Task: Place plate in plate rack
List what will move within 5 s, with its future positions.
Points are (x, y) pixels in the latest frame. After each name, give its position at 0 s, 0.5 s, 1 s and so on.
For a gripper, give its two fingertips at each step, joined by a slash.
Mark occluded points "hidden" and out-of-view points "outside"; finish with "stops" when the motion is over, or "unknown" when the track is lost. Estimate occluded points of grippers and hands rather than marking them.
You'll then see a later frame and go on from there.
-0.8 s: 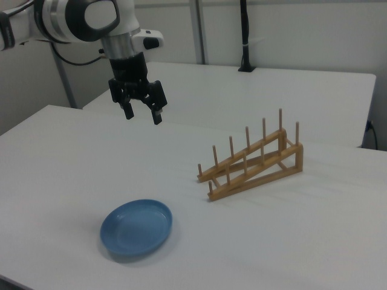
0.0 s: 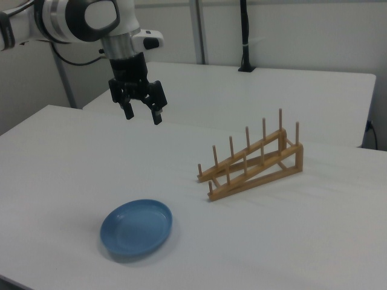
blue plate: (136, 228) (136, 228) (136, 228) (136, 229) (135, 231) (149, 206) (171, 164) (207, 123) (247, 97) (254, 108) (254, 120)
gripper: (157, 123)/(131, 118) (164, 131)/(136, 128) (189, 177)/(157, 177) (182, 222)/(161, 222) (175, 230)/(164, 230) (174, 221)/(173, 221) (196, 160)/(195, 160) (237, 115)/(235, 115) (270, 95)/(269, 95) (273, 112)/(272, 112) (269, 114)/(267, 114)

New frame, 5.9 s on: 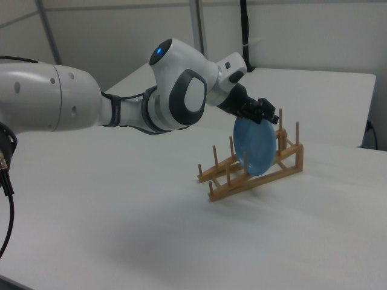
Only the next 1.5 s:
gripper: (274, 121)/(259, 121) (263, 111)/(241, 110) (212, 110)/(195, 105) (163, 131)/(141, 127)

